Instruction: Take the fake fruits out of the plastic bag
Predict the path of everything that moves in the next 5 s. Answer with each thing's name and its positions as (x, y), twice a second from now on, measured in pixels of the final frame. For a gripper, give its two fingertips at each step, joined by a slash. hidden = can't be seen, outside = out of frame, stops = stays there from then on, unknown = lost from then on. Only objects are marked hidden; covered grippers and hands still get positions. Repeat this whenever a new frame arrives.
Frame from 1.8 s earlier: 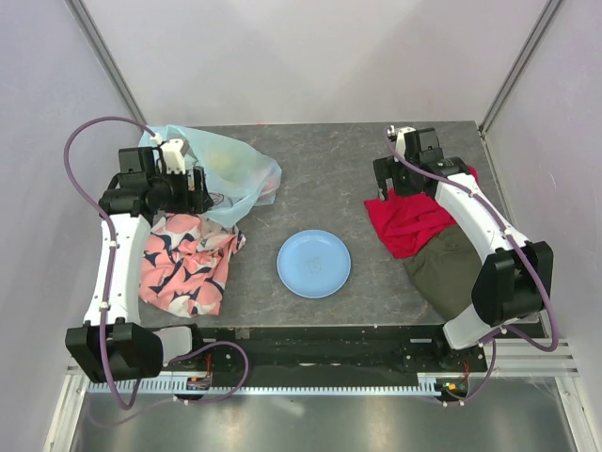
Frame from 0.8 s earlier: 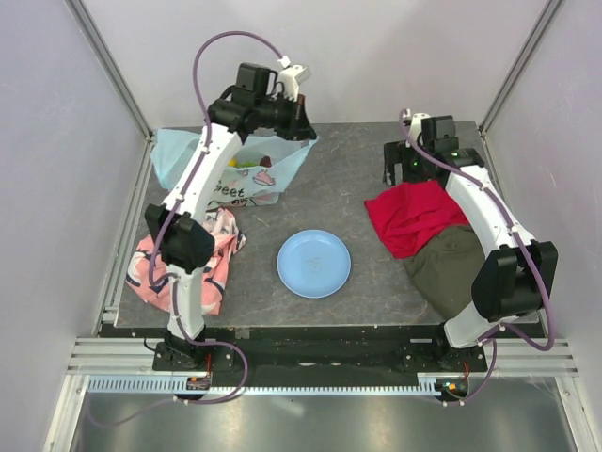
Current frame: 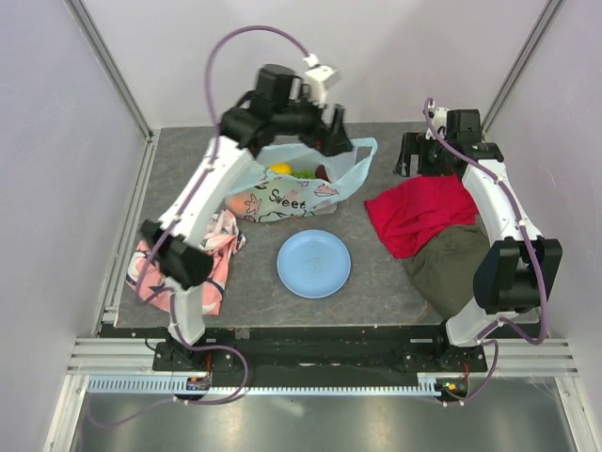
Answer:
light blue plastic bag: (292, 181) (292, 181) (292, 181) (299, 158) (315, 123) (321, 144) (318, 166) (320, 166) (322, 168) (316, 170) (308, 170)
red apple: hidden hidden hidden (340, 186) (349, 143) (354, 153) (352, 166) (351, 164) hidden hidden (342, 164)
yellow mango: (280, 170) (280, 170) (280, 170) hidden (331, 122) (330, 160) (327, 180) stops
orange fruit: (239, 203) (239, 203) (239, 204) (250, 193) (269, 156) (280, 162) (282, 178) stops
green pear: hidden hidden hidden hidden (279, 98) (292, 144) (300, 169) stops
green grapes: (304, 175) (304, 175) (304, 174) hidden (325, 105) hidden (327, 158) hidden hidden hidden hidden
dark maroon fruit: (322, 173) (322, 173) (321, 173) hidden (347, 97) hidden hidden hidden hidden hidden hidden
robot's left gripper: (330, 130)/(352, 145) (216, 130)/(246, 139) (204, 186)/(234, 191) (242, 125)/(242, 125) (261, 65)/(261, 65) (254, 171)/(254, 171) (253, 178)/(253, 178) (254, 179)/(254, 179) (257, 180)/(257, 180) (257, 191)/(257, 191) (256, 205)/(256, 205)
robot's right gripper: (395, 171)/(423, 170) (367, 178)/(393, 161) (355, 166)/(381, 158) (364, 107)/(365, 107) (404, 56)/(404, 56) (399, 169)/(399, 169) (385, 152)/(412, 145) (375, 118)/(405, 106) (336, 158)/(340, 154) (333, 180)/(340, 173) (333, 167)/(356, 154)

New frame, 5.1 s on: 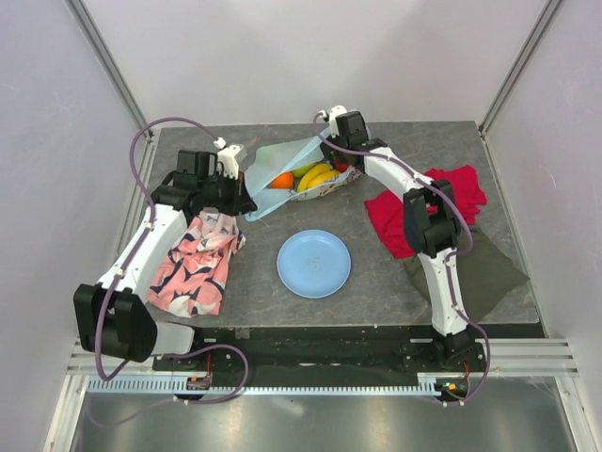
light blue plastic bag: (306, 169) (306, 168) (310, 166) (309, 172) (307, 172) (301, 175) (293, 190) (293, 189) (295, 187) (300, 179) (301, 180)
red apple: (342, 164) (349, 164) (349, 173) (330, 196) (300, 207) (284, 197) (306, 250) (319, 253) (323, 259) (328, 253) (318, 256)
green pear: (301, 169) (300, 169) (294, 164) (290, 162) (287, 163) hidden (288, 174) (284, 173) (285, 173) hidden hidden
robot's left gripper: (255, 207)/(255, 207) (256, 203)/(256, 203) (263, 187)/(263, 187) (267, 173)/(267, 173) (267, 170)/(267, 170) (267, 170)/(267, 170) (262, 166)/(262, 166) (257, 163)/(257, 163) (257, 163)/(257, 163) (264, 157)/(264, 157) (266, 149)/(266, 149)
robot's right gripper: (334, 160)/(356, 149) (341, 163)/(360, 153) (339, 158)/(359, 141) (315, 204)/(325, 181) (289, 215)/(297, 196) (271, 195)/(275, 175) (296, 259)/(297, 235) (312, 272)/(307, 248) (309, 257)/(310, 229) (319, 174)/(339, 153) (302, 133)/(326, 113)

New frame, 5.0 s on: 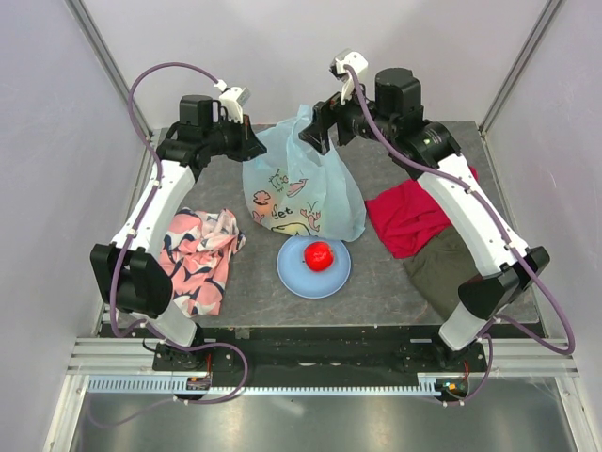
light blue plastic bag: (301, 180) (301, 180) (301, 183) (319, 138) (306, 118) (309, 150) (310, 167) (308, 168) (306, 168) stops
orange fruit: hidden hidden hidden (277, 181) (267, 152) (270, 170) (272, 182) stops
robot's left gripper: (266, 149)/(266, 149) (265, 149)/(265, 149) (264, 148)/(264, 148) (267, 85)/(267, 85) (263, 111)/(263, 111) (263, 211)/(263, 211) (269, 199)/(269, 199) (269, 200)/(269, 200) (269, 199)/(269, 199) (268, 201)/(268, 201) (268, 207)/(268, 207)
robot's right gripper: (302, 133)/(326, 113) (291, 140)/(312, 127) (280, 132)/(292, 128) (357, 52)/(357, 52) (375, 95)/(375, 95) (369, 198)/(386, 187) (315, 173)/(321, 163) (301, 186)/(303, 183) (296, 180)/(298, 179) (299, 168)/(310, 160) (295, 169)/(314, 158)

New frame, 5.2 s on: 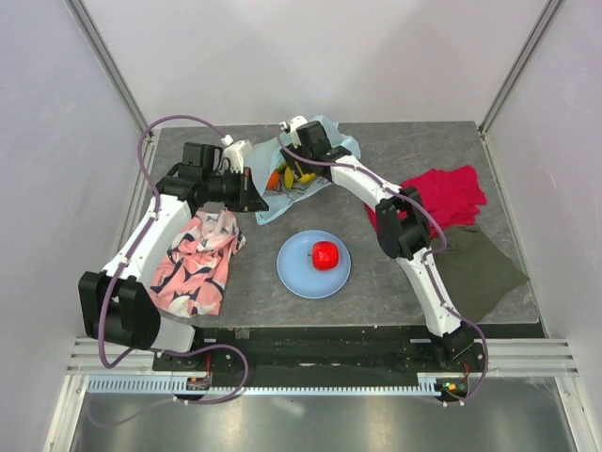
red apple: (325, 255) (325, 255) (325, 255) (325, 255) (325, 255) (325, 255) (325, 255) (322, 257) (315, 262) (308, 266) (300, 264)
yellow mango: (307, 174) (314, 174) (317, 176) (316, 174) (319, 173) (330, 195) (338, 222) (339, 237) (330, 241) (324, 244) (324, 244)
robot's left gripper: (268, 207)/(268, 207) (268, 209)/(268, 209) (269, 209)/(269, 209) (269, 209)/(269, 209) (270, 205)/(270, 205) (271, 190)/(271, 190) stops
robot's right gripper: (297, 169)/(316, 157) (316, 179)/(335, 165) (321, 189)/(343, 174) (307, 175)/(328, 162) (314, 187)/(328, 177) (321, 189)/(332, 172) (348, 243)/(356, 225) (336, 254)/(343, 238) (332, 255)/(341, 234) (317, 196)/(325, 179) (302, 189)/(305, 184)

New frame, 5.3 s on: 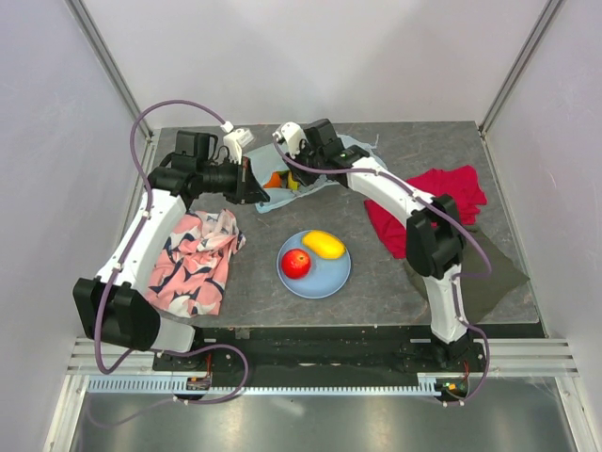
light blue plastic bag: (310, 168) (305, 169) (302, 167) (304, 166) (309, 167) (311, 169) (310, 171) (309, 173) (309, 175) (305, 177) (302, 178)
yellow banana: (293, 179) (295, 180) (298, 179) (303, 181) (311, 184) (316, 187) (319, 190) (320, 193) (319, 193) (315, 189) (315, 186)
orange fruit: (273, 181) (273, 183) (274, 181) hidden hidden hidden hidden (276, 188) stops
robot's left gripper: (269, 198)/(269, 198) (266, 208)/(266, 208) (268, 210)/(268, 210) (270, 207)/(270, 207) (275, 194)/(275, 194) (275, 199)/(275, 199) (269, 214)/(269, 214) (271, 211)/(271, 211) (273, 209)/(273, 209) (271, 221)/(271, 221) (270, 222)/(270, 222)
robot's right gripper: (295, 178)/(298, 174) (292, 182)/(305, 171) (291, 178)/(304, 170) (310, 181)/(316, 178) (317, 182)/(318, 181) (318, 196)/(320, 194) (327, 174)/(330, 171) (314, 177)/(317, 173) (305, 198)/(307, 195) (310, 197)/(321, 184) (316, 188)/(324, 180)

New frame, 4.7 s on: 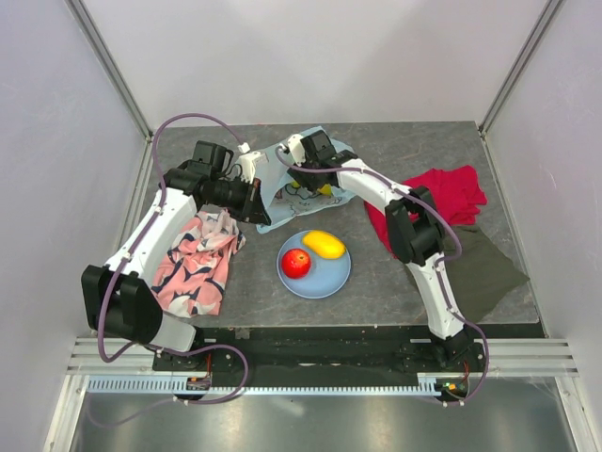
light blue plastic bag: (303, 178) (302, 176) (303, 168) (312, 168) (312, 169) (312, 170) (309, 169) (301, 180) (301, 184) (294, 184) (292, 186)
yellow banana: (313, 186) (315, 185) (315, 202) (320, 271) (315, 278) stops
green pear: hidden hidden (293, 172) (293, 164) (293, 164) (293, 164) (293, 164) hidden (291, 188) (285, 184) (286, 184)
robot's left gripper: (270, 222)/(270, 222) (270, 221)/(270, 221) (266, 206)/(266, 206) (265, 201)/(265, 201) (264, 204)/(264, 204) (263, 207)/(263, 207) (265, 208)/(265, 208) (259, 219)/(259, 219) (259, 225)/(259, 225) (262, 224)/(264, 225) (263, 224)/(264, 225)
robot's right gripper: (309, 188)/(321, 174) (319, 191)/(325, 184) (330, 204)/(331, 192) (346, 270)/(339, 260) (341, 275)/(332, 267) (344, 283)/(325, 266) (328, 214)/(323, 197) (292, 204)/(292, 201) (291, 184)/(294, 181) (288, 183)/(305, 168) (280, 185)/(295, 174)

